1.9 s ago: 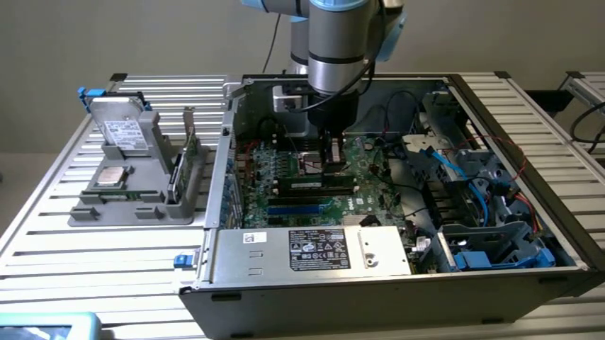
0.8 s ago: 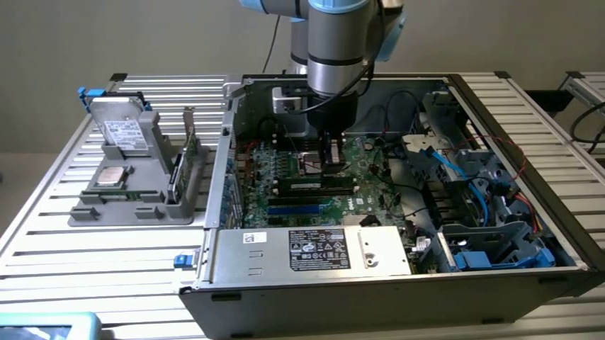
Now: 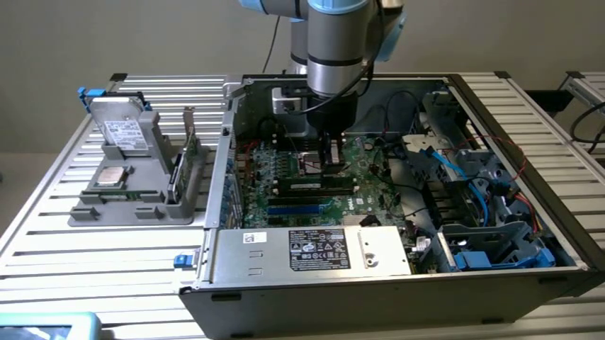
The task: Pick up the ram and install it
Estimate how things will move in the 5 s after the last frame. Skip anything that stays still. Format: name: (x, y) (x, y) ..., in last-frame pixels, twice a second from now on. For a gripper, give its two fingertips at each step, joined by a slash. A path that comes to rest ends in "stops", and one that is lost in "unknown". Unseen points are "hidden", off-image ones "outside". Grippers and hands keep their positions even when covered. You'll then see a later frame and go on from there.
gripper: (326, 182)/(326, 183) (326, 182)/(326, 183) (325, 180)/(326, 184) (328, 177)/(330, 184) (336, 174)/(337, 180) (340, 173)/(342, 179) stops

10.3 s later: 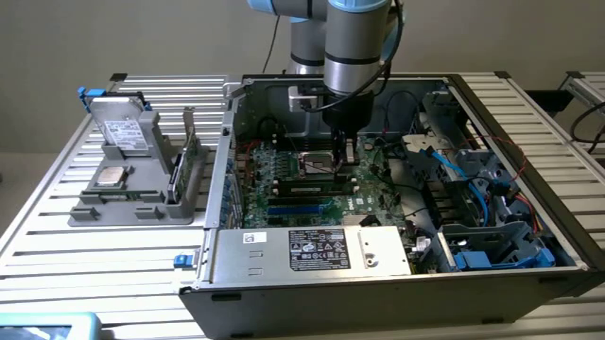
gripper: (339, 182)/(339, 182) (339, 182)/(339, 183) (339, 182)/(339, 183) (333, 180)/(333, 180) (321, 180)/(321, 181) (309, 181)/(309, 181) (305, 181)/(305, 181) stops

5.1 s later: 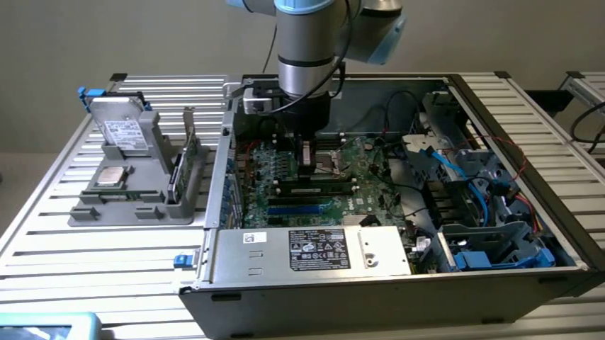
gripper: (304, 184)/(304, 184) (304, 184)/(304, 184) (307, 180)/(307, 180) (316, 177)/(316, 177) stops

